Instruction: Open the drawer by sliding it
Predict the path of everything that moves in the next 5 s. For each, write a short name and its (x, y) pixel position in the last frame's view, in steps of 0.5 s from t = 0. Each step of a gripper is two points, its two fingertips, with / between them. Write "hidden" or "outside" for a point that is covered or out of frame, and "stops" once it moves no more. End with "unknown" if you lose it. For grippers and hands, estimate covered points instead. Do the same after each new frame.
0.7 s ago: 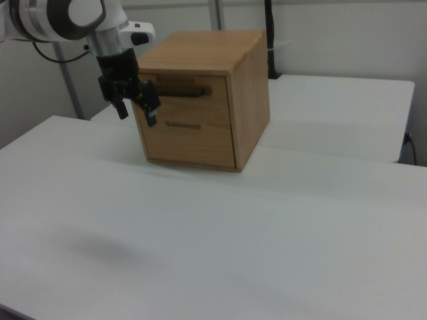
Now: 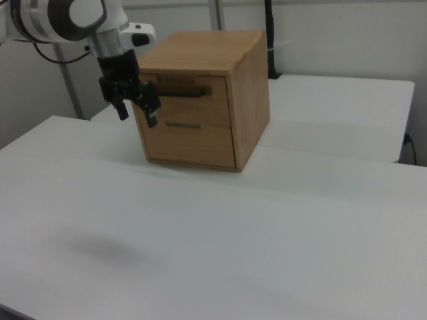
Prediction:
wooden drawer with black handle: (185, 97) (185, 97) (185, 97) (185, 97) (185, 97) (185, 97) (185, 97) (180, 102) (173, 109) (166, 116) (161, 122)
gripper: (153, 125)/(127, 119) (152, 126)/(127, 119) (151, 119)/(144, 101) (154, 97)/(155, 85) (171, 101)/(173, 91) (177, 102)/(179, 92) (180, 99)/(182, 93) (176, 102)/(177, 98) (164, 114)/(165, 111) (152, 126)/(153, 123) (144, 135)/(145, 132)

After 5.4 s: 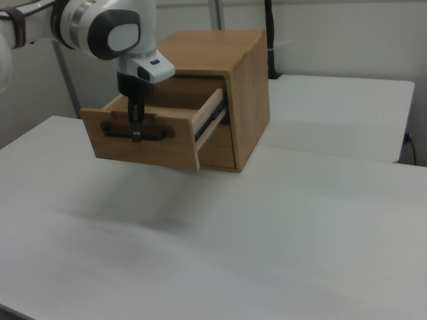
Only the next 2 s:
gripper: (138, 141)/(138, 136) (128, 134)/(126, 114) (135, 121)/(124, 104) (153, 118)/(127, 111) (160, 119)/(130, 114)

